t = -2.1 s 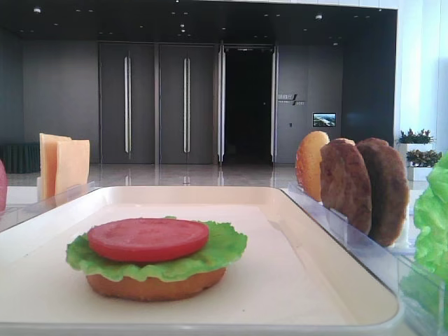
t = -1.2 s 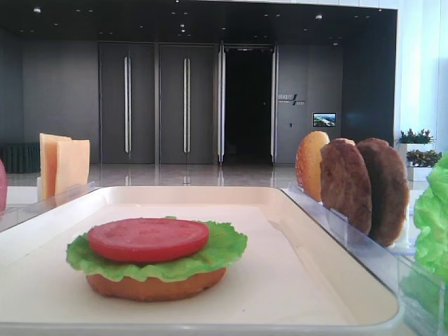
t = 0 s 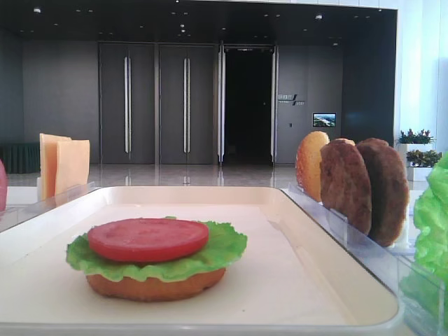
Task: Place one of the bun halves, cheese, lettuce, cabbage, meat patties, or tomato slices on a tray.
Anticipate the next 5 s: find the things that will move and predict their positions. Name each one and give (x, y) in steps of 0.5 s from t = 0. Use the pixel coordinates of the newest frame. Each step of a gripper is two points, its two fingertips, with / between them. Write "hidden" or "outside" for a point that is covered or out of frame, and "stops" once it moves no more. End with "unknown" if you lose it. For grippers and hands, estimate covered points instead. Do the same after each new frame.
robot's right gripper: outside outside outside outside outside (408, 34)/outside (306, 80)/(366, 86) (296, 120)/(356, 123) (292, 127)/(351, 130) (293, 149)/(350, 149) (297, 165)/(350, 164)

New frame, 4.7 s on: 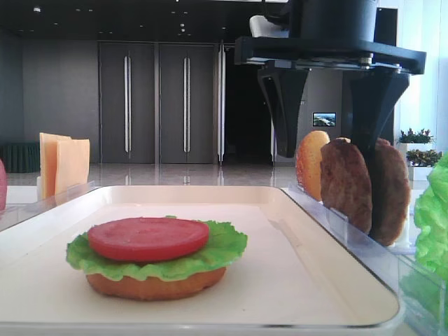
brown meat patty: (346, 188) (345, 188) (345, 190) (346, 190) (343, 163) (342, 104) (345, 80) (357, 32) (388, 15) (347, 13) (297, 23)
robot's right gripper: (295, 161)/(353, 160) (302, 166)/(345, 164) (320, 165)/(340, 164) (326, 165)/(341, 164) (329, 148)/(343, 148) (327, 70)/(341, 71) (334, 52)/(348, 52) outside outside outside outside

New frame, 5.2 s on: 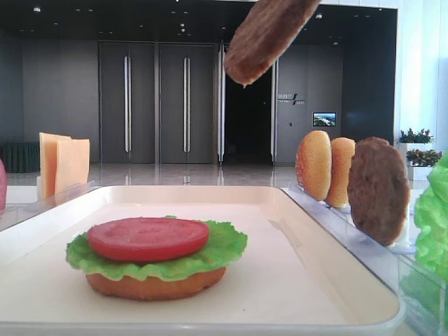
brown meat patty: (275, 29) (193, 2) (179, 40) (138, 118) (131, 149) (130, 172) (129, 192) (128, 181) (144, 179) (144, 184) (143, 189)
robot's right gripper: outside outside outside/(216, 14) (158, 73)/(171, 92) (150, 117)/(163, 134) (137, 128)/(149, 143) (154, 153)/(165, 168) (154, 141)/(164, 157) (167, 142)/(177, 157) (162, 145)/(172, 160) (167, 153)/(177, 167)

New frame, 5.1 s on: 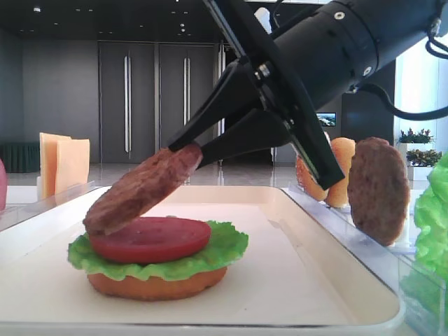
brown meat patty: (143, 190) (147, 192) (153, 200) (157, 210) (158, 222) stops
robot's right gripper: (168, 154)/(178, 168) (170, 158)/(181, 171) (160, 144)/(196, 189) (160, 113)/(209, 172) (193, 62)/(244, 120) (290, 43)/(342, 72) (381, 19)/(432, 20) outside outside outside outside

